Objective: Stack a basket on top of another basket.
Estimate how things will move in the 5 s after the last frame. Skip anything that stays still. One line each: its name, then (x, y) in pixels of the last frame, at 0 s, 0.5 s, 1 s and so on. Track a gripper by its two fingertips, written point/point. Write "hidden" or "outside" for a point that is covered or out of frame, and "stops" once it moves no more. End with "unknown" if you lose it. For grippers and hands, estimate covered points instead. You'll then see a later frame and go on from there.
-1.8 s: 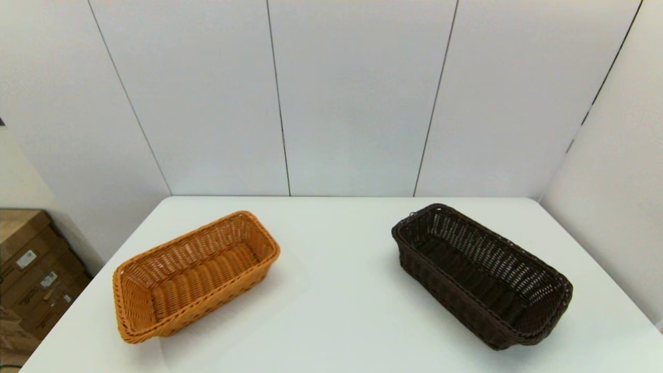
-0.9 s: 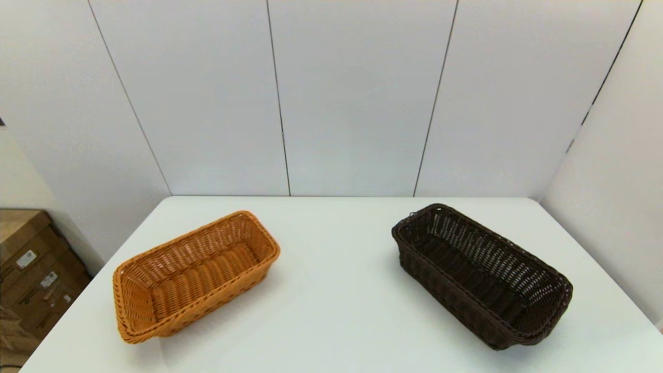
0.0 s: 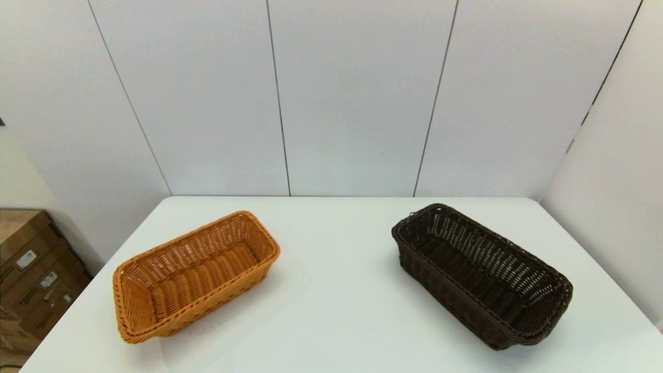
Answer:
left gripper: outside (87, 368)/(12, 372) (121, 335)/(41, 372) (125, 317)/(51, 356) (129, 300)/(60, 339) (136, 294)/(71, 333) (145, 295)/(85, 333) (155, 296)/(99, 333) (153, 302)/(111, 331) (152, 303)/(123, 323) (154, 300)/(133, 313)

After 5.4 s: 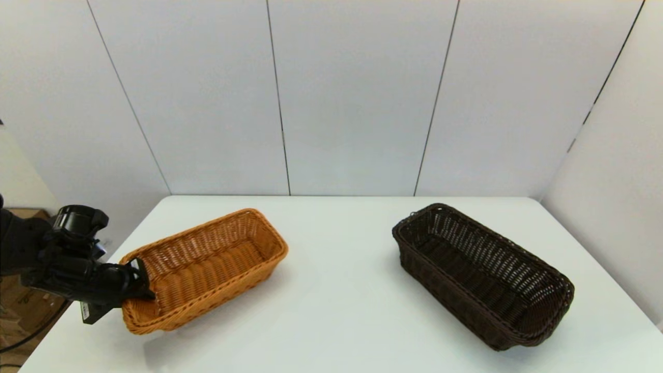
orange wicker basket: (203, 271) (233, 276) (263, 280) (282, 282) (295, 282) (307, 282) stops
left gripper: (155, 297)/(142, 305) (183, 294)/(170, 301) (211, 290)/(199, 297) (230, 289)/(218, 294) (243, 288)/(232, 293) (256, 287)/(245, 291) (260, 288)/(249, 292) (262, 288)/(244, 292) (268, 284)/(234, 291) (267, 268)/(222, 280) (237, 258)/(176, 273)

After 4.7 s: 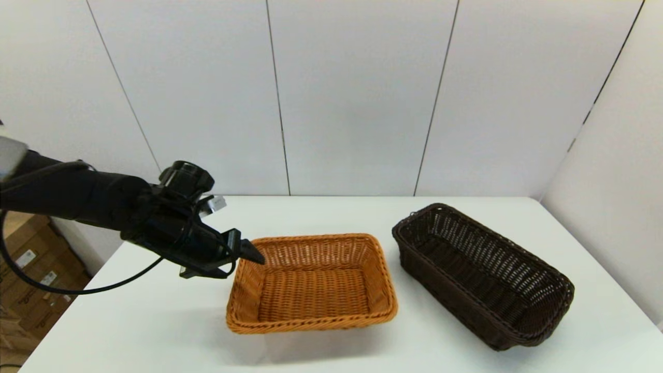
left gripper: (265, 261)/(218, 275) (222, 256)/(155, 272) outside outside outside outside outside outside outside outside outside

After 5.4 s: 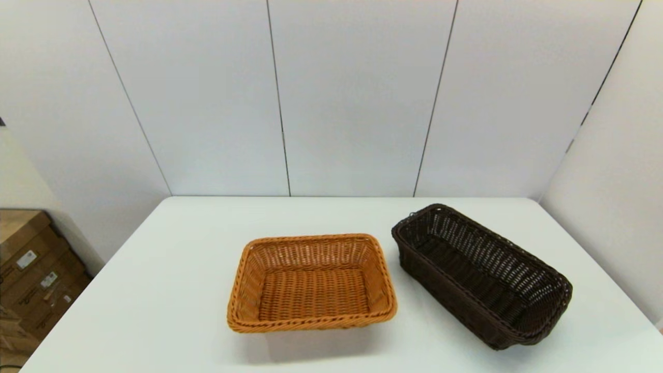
right gripper: outside outside outside outside (614, 321)/(662, 372) (570, 299)/(632, 339) (540, 286)/(608, 325) (529, 292)/(591, 338) (511, 305)/(567, 348) (501, 312)/(556, 353) (502, 316)/(547, 350)

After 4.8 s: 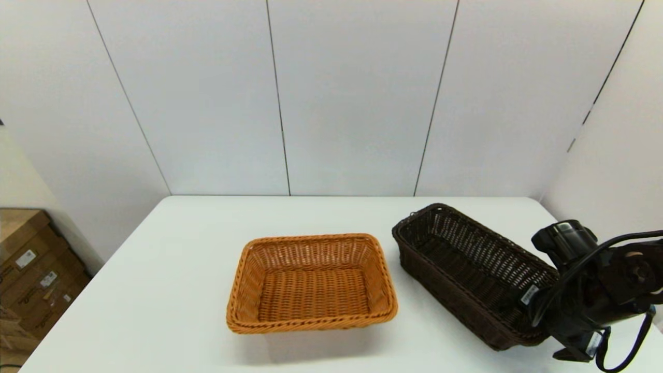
dark brown wicker basket: (481, 276) (480, 276) (477, 279) (473, 276) (469, 273) (470, 252) (447, 238) (401, 241) (354, 244) (329, 244) (311, 248)
right gripper: (498, 314)/(553, 355) (507, 318)/(538, 343) (515, 324)/(526, 334) (514, 313)/(525, 322) (513, 301)/(525, 310) (520, 279)/(532, 288) (508, 262)/(521, 271) (473, 257)/(487, 265) (439, 252)/(453, 260) (416, 250)/(429, 257) (394, 249)/(407, 256)

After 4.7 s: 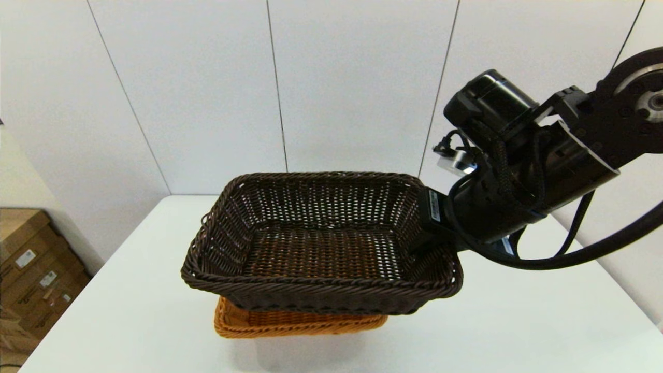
dark brown wicker basket: (323, 243) (305, 250) (289, 255) (290, 255) (291, 256) (294, 256) (300, 253) (303, 253) (302, 256) (297, 261) (294, 259)
right gripper: (409, 250)/(423, 257) (386, 249)/(399, 256) (365, 249)/(377, 255) (359, 250)/(370, 256) (353, 251)/(363, 257) (354, 252)/(365, 257) (359, 249)/(370, 254) (361, 249)/(372, 254) (360, 252)/(371, 257) (355, 256)/(366, 261) (349, 253)/(376, 264)

